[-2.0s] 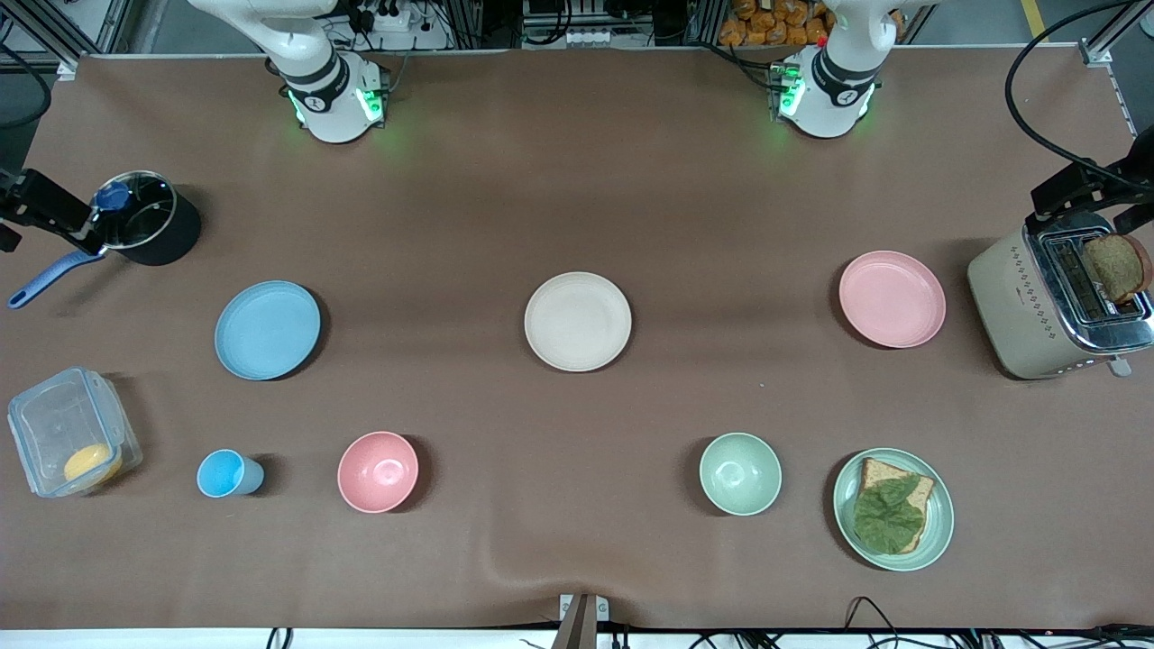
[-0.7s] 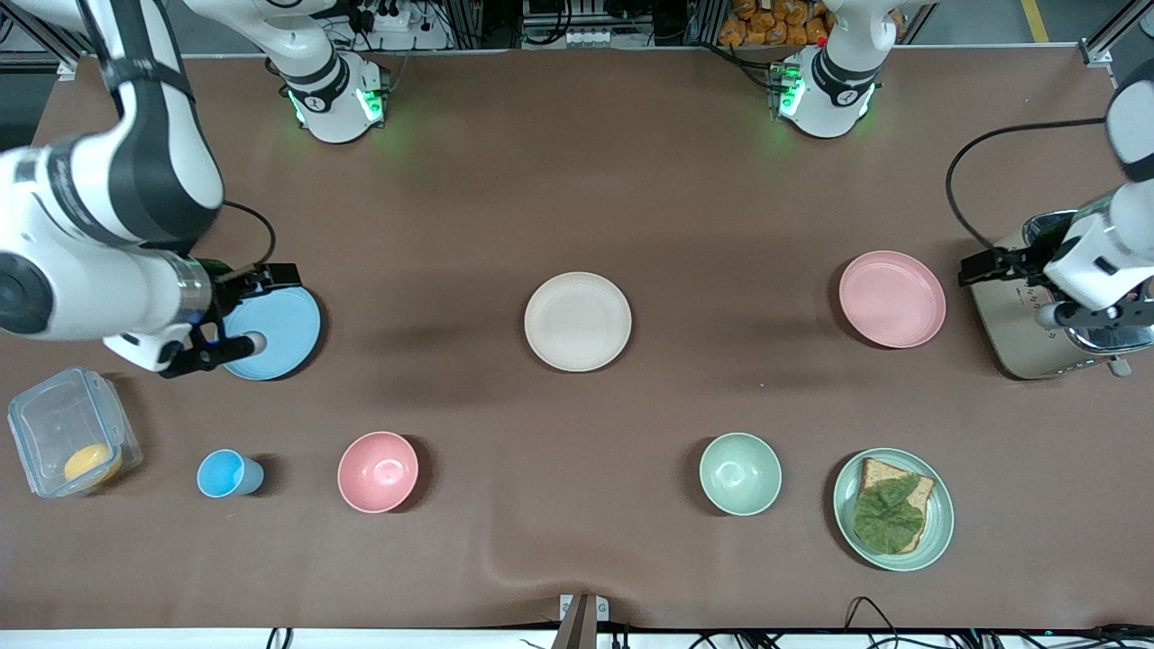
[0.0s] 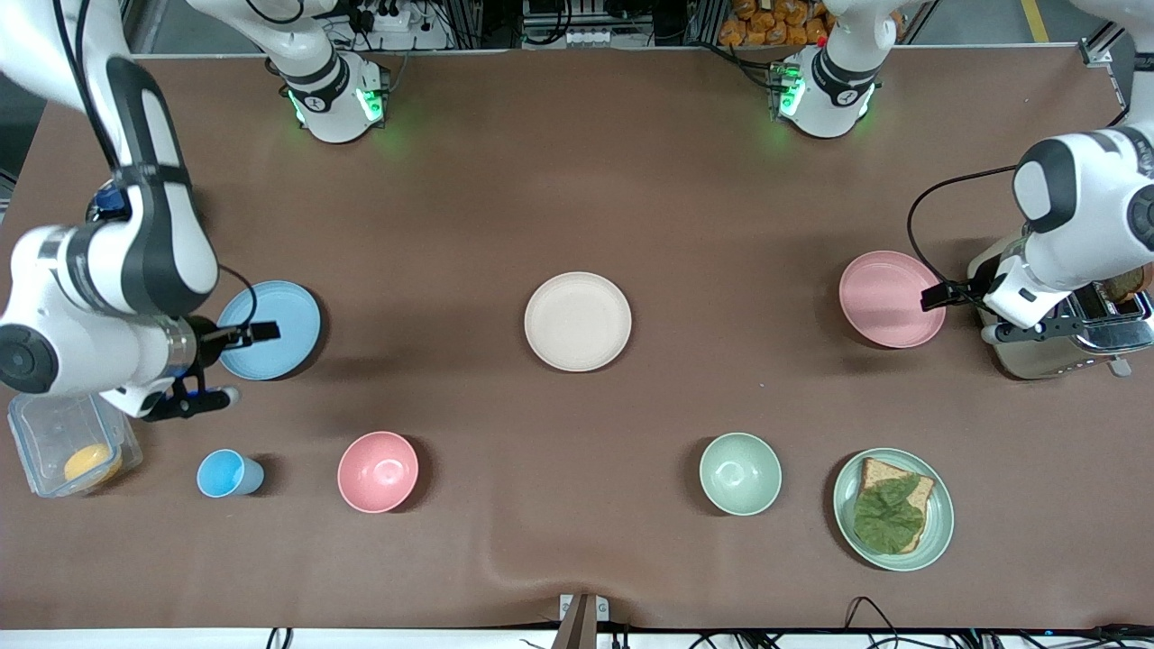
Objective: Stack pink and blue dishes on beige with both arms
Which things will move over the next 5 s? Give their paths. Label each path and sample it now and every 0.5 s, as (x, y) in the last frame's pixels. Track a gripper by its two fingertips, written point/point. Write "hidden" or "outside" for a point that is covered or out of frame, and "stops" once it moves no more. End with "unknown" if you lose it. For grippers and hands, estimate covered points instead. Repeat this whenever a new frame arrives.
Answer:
pink plate: (893, 299) (893, 299) (892, 299) (889, 299) (859, 302) (797, 311) (735, 321) (656, 322) (584, 314) stops
robot's left gripper: (925, 304)/(974, 299) (932, 303)/(976, 298) (921, 307)/(959, 304) (915, 310)/(941, 308) (924, 311)/(930, 311) (921, 319)/(924, 319) (839, 316)/(841, 316) (706, 300)/(708, 299) (627, 290)/(629, 290) stops
robot's right gripper: (224, 342)/(275, 332) (218, 357)/(266, 350) (227, 358)/(275, 350) (228, 359)/(276, 352) (221, 361)/(266, 352) (266, 357)/(310, 346) (287, 353)/(332, 345) stops

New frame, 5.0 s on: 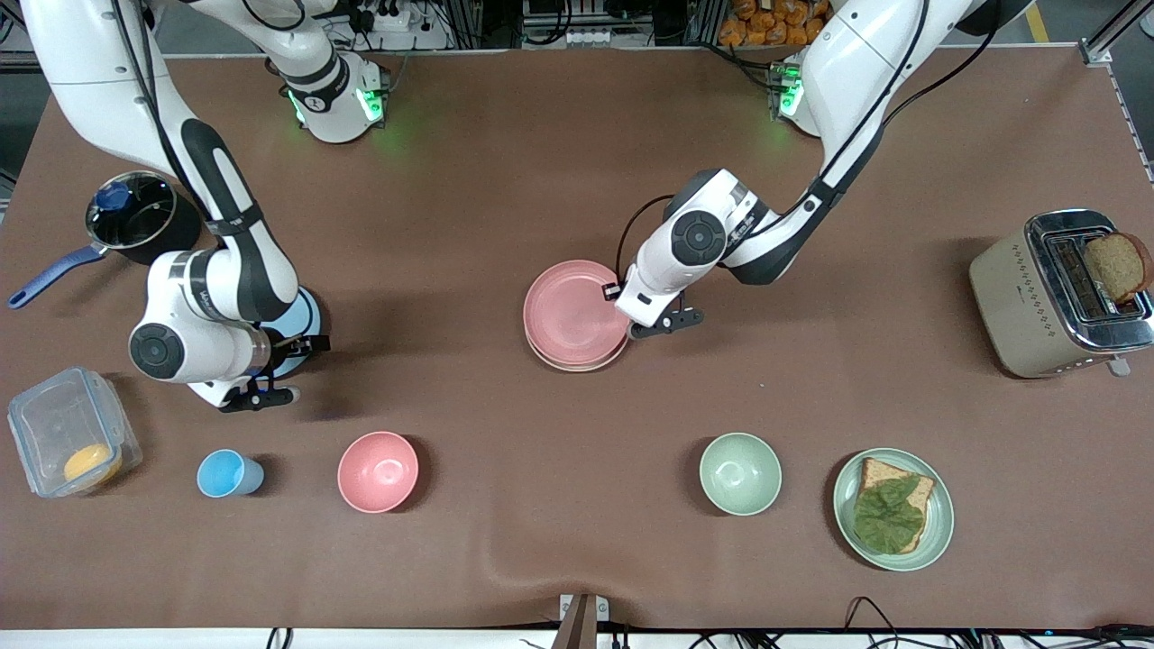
blue plate: (269, 330) (269, 330) (269, 330) (269, 330) (269, 330) (269, 330) (269, 329) (272, 325) (334, 323) (453, 315) (510, 312)
robot's left gripper: (624, 292)/(626, 292) (629, 306)/(656, 299) (768, 293)/(827, 270) (905, 304)/(972, 289) (1011, 274)/(1079, 259) (1018, 245)/(1087, 229) (1016, 234)/(1085, 219) stops
robot's right gripper: (279, 352)/(324, 345) (280, 352)/(325, 345) (224, 351)/(268, 339) (195, 342)/(237, 328) (198, 342)/(240, 329) (198, 341)/(239, 329) (214, 340)/(233, 334) (222, 337)/(226, 335) (276, 334)/(278, 333) (406, 317)/(408, 316) (480, 312)/(482, 311)

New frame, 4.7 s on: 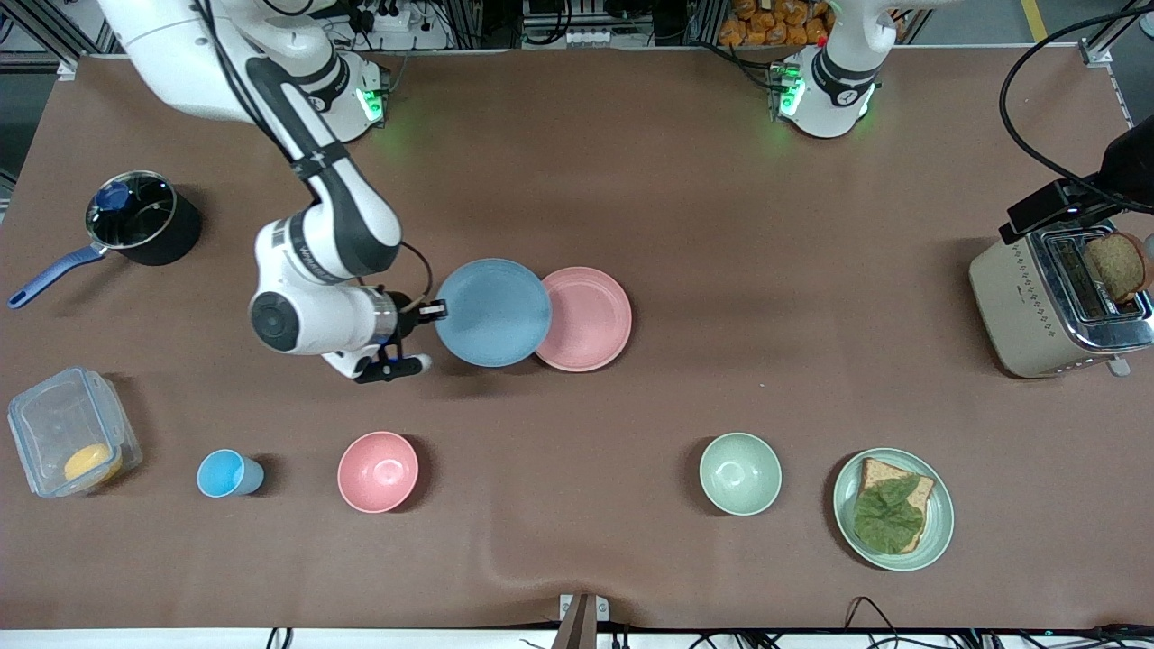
blue plate: (492, 312) (519, 312) (545, 312) (567, 313) (572, 316) stops
robot's right gripper: (438, 313)/(440, 312) (487, 311)/(489, 311) (506, 307)/(508, 306) (516, 310)/(518, 310) (525, 311)/(527, 311) (520, 313)/(533, 311) (470, 327)/(514, 323) (348, 340)/(399, 328) (182, 306)/(246, 300) (77, 265)/(146, 268) (63, 253)/(135, 256)

